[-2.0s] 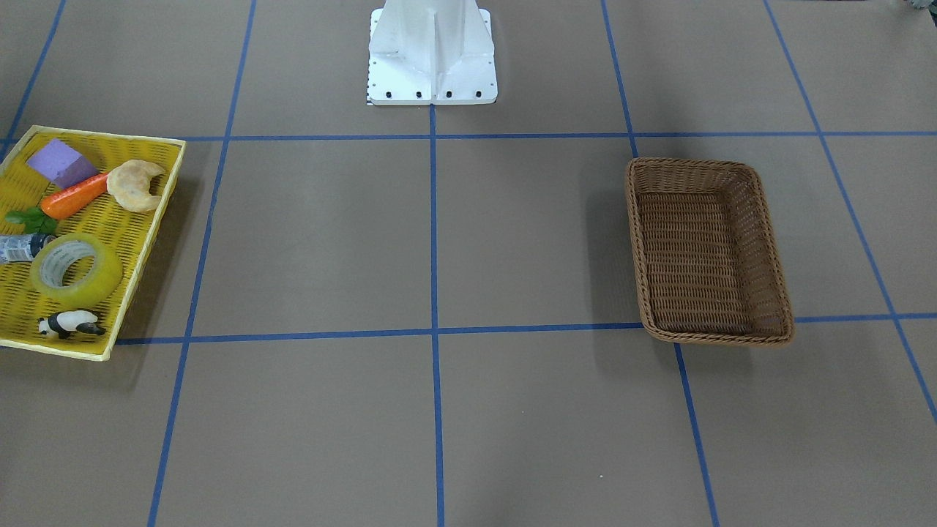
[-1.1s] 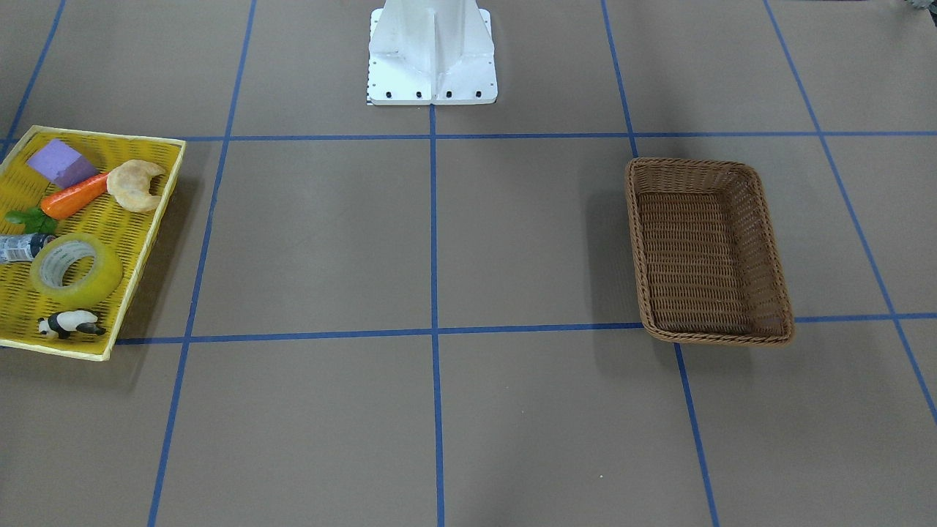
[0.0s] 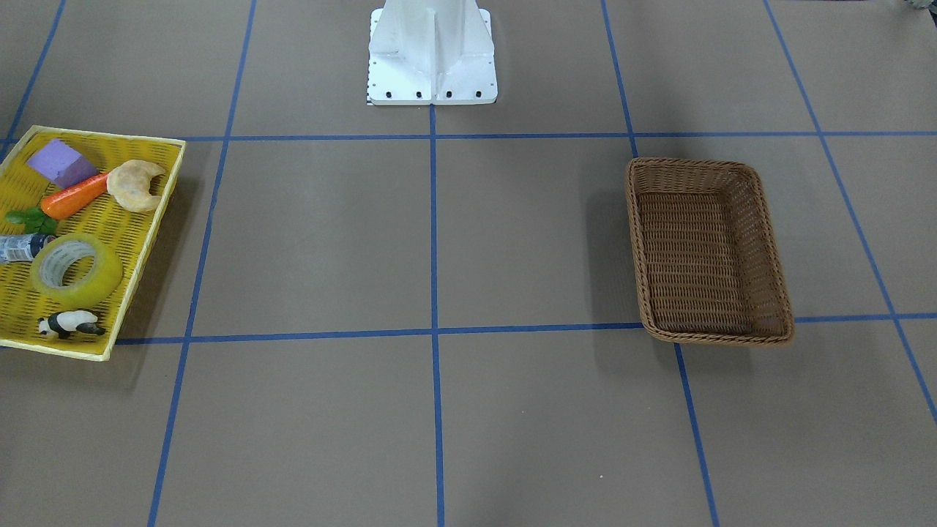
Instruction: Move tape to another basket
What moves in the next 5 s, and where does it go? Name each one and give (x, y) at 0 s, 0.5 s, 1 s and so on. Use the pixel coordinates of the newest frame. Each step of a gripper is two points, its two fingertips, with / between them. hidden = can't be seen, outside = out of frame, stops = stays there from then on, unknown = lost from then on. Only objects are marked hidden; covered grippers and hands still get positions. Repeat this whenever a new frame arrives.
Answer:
robot's right gripper: outside outside outside outside outside (40, 254)/outside (58, 263)/(7, 297) (72, 261)/(25, 293) (70, 268)/(39, 289) (43, 284)/(31, 292) (43, 279)/(31, 288)

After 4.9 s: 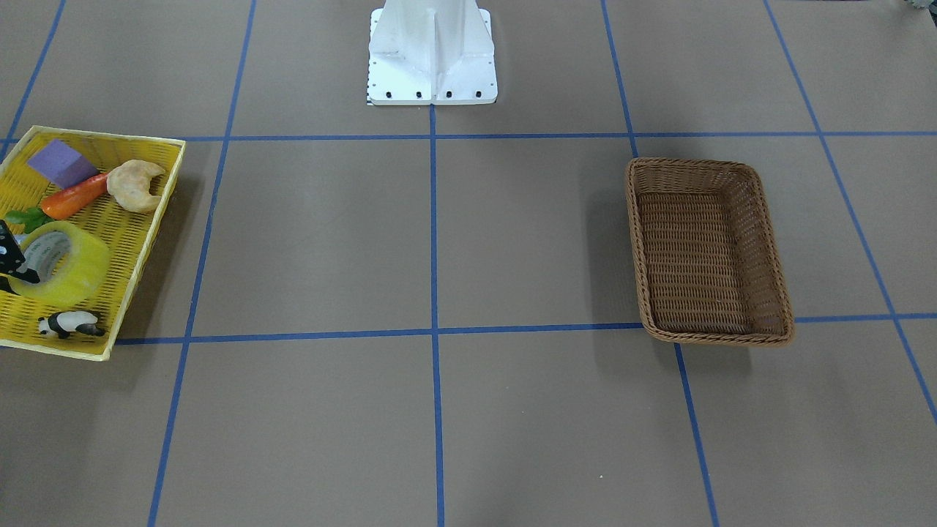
yellow tape roll: (63, 263) (128, 258) (226, 244) (330, 228) (394, 196) (425, 151) (442, 109) (452, 78) (459, 52) stops
robot's left gripper: outside outside outside outside outside/(912, 283) (772, 275)/(775, 257) (655, 207)/(657, 185) (534, 132)/(531, 109) (513, 85)/(513, 57) (501, 75)/(500, 49) (483, 63)/(480, 37)
robot's right gripper: (39, 280)/(27, 289) (96, 276)/(83, 285) (201, 273)/(189, 281) (327, 250)/(316, 257) (384, 214)/(376, 221) (417, 171)/(411, 179) (433, 133)/(428, 143) (453, 99)/(449, 110) (455, 81)/(451, 93) stops

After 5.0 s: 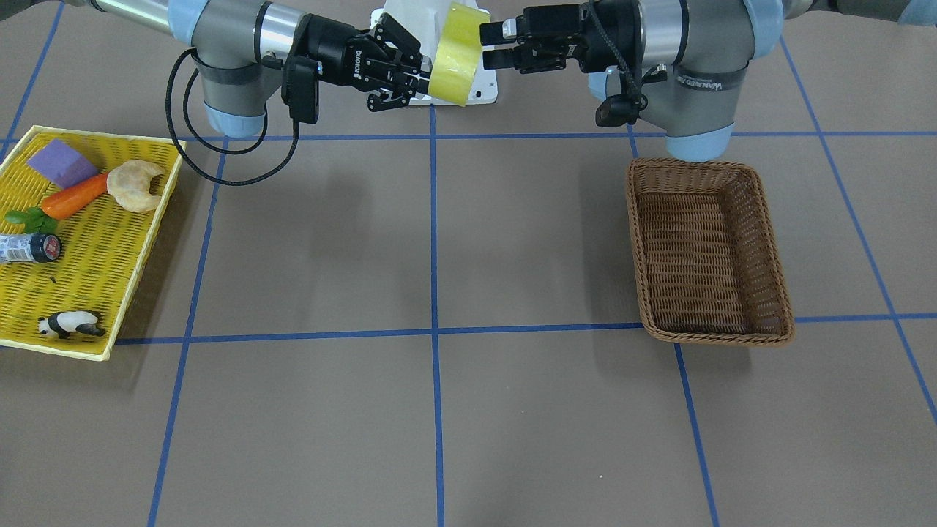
yellow tape roll: (458, 54) (457, 56) (457, 55) (457, 53) (457, 50) (469, 70) (481, 90) (505, 114) (632, 173) (759, 232) (846, 258)
robot's left gripper: (482, 62)/(480, 36) (472, 57)/(471, 31) (462, 54)/(461, 30) (454, 52)/(453, 38) (449, 46)/(448, 40) (449, 46)/(448, 40) (453, 52)/(452, 46) (491, 114)/(490, 107) (618, 224)/(612, 217) (765, 256)/(754, 250) (826, 258)/(812, 256)
robot's right gripper: (454, 82)/(451, 94) (454, 85)/(450, 96) (454, 84)/(450, 96) (454, 83)/(451, 95) (454, 68)/(446, 98) (438, 59)/(424, 111) (334, 128)/(313, 176) (186, 188)/(155, 230) (69, 230)/(32, 274) outside outside

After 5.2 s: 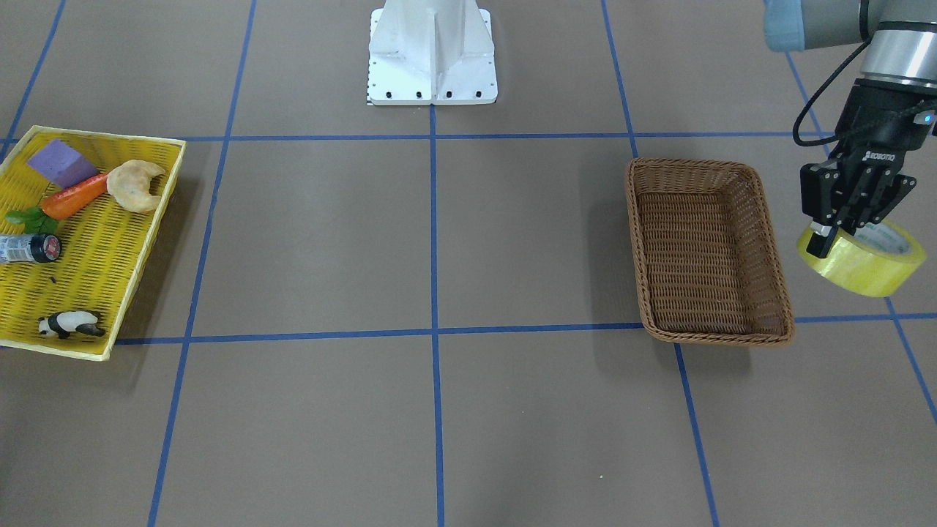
yellow tape roll: (862, 256) (815, 226) (746, 222) (710, 230) (690, 241) stops
robot's left gripper: (835, 256)/(820, 255) (793, 228)/(779, 230) (713, 220)/(700, 222) (696, 234)/(684, 236) (705, 249)/(678, 253) (742, 250)/(689, 256) (861, 254)/(797, 255) outside outside stops

